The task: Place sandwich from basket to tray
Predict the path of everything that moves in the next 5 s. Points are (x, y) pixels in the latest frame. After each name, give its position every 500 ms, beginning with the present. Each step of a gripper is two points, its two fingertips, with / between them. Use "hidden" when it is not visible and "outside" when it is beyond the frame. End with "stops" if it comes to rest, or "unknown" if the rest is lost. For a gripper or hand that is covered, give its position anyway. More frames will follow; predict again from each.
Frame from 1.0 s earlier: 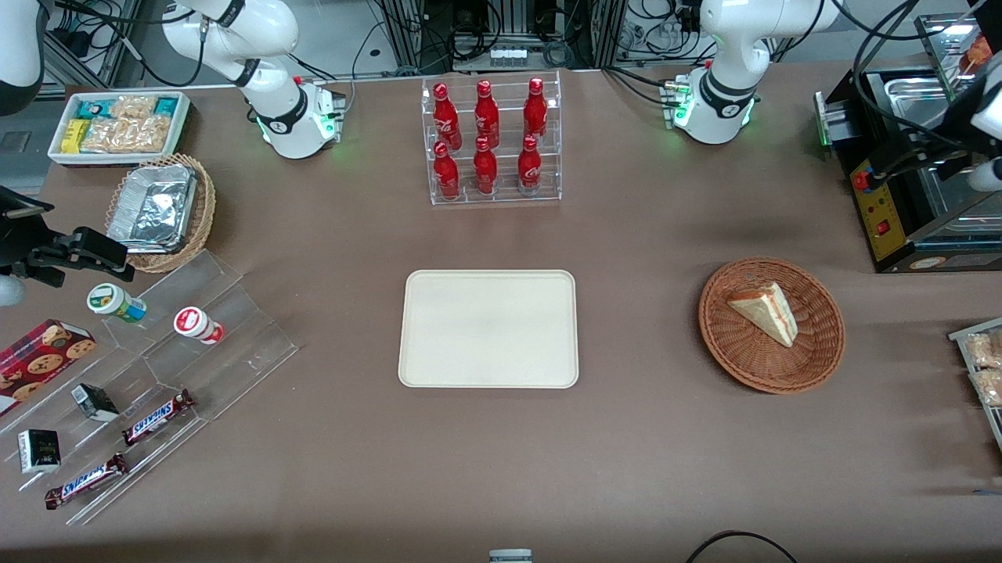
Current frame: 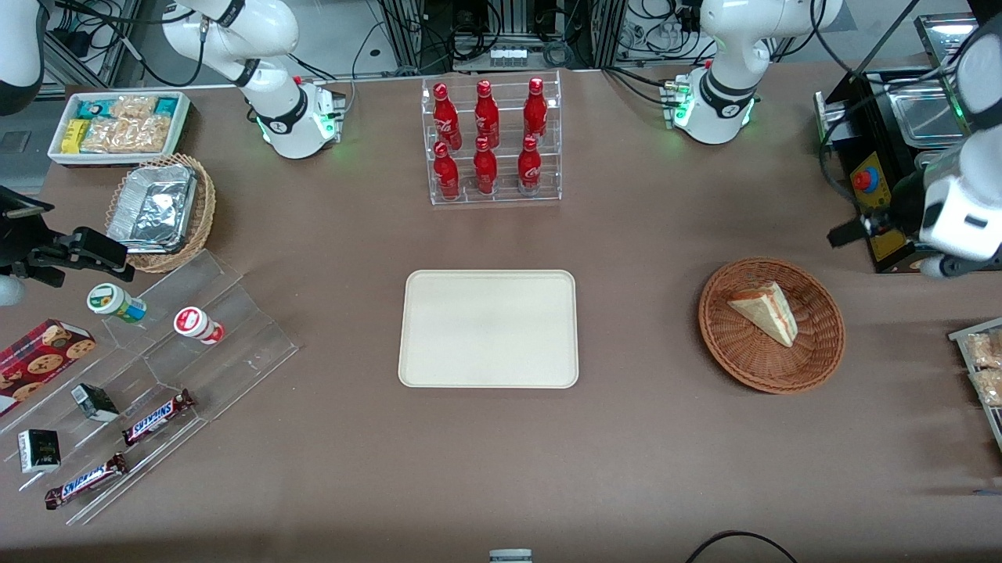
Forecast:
triangular sandwich: (766, 313) (766, 313) (766, 313) (766, 313) (766, 313) (766, 313) (767, 311) (763, 302) (723, 294) (637, 302) (572, 316)
gripper: (834, 240)/(885, 219) (813, 287)/(848, 253) (782, 302)/(807, 269) (771, 312)/(793, 279) (762, 314)/(783, 281) (760, 312)/(775, 285) (763, 303)/(767, 296) (763, 288)/(769, 281) (722, 275)/(731, 268) (627, 271)/(635, 267) (562, 293)/(570, 291)

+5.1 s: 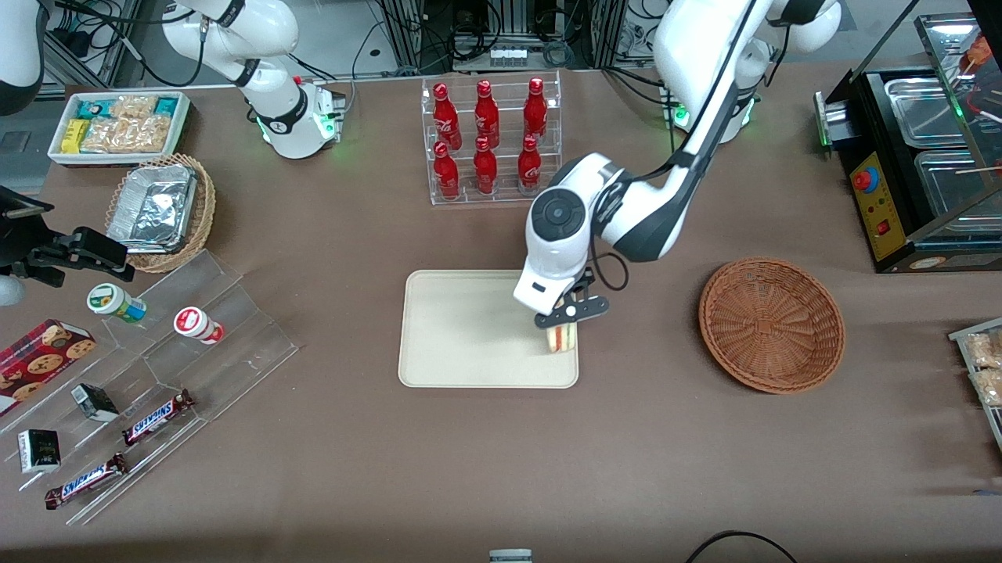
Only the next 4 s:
triangular sandwich: (557, 321) (545, 329) (534, 325) stops
gripper: (554, 300)/(562, 298) (544, 313)/(551, 311) (531, 306)/(538, 305) (520, 311)/(550, 307) (526, 304)/(572, 293) (588, 268)/(640, 247) (704, 239)/(762, 215) (805, 207)/(866, 184) (857, 173)/(920, 157)

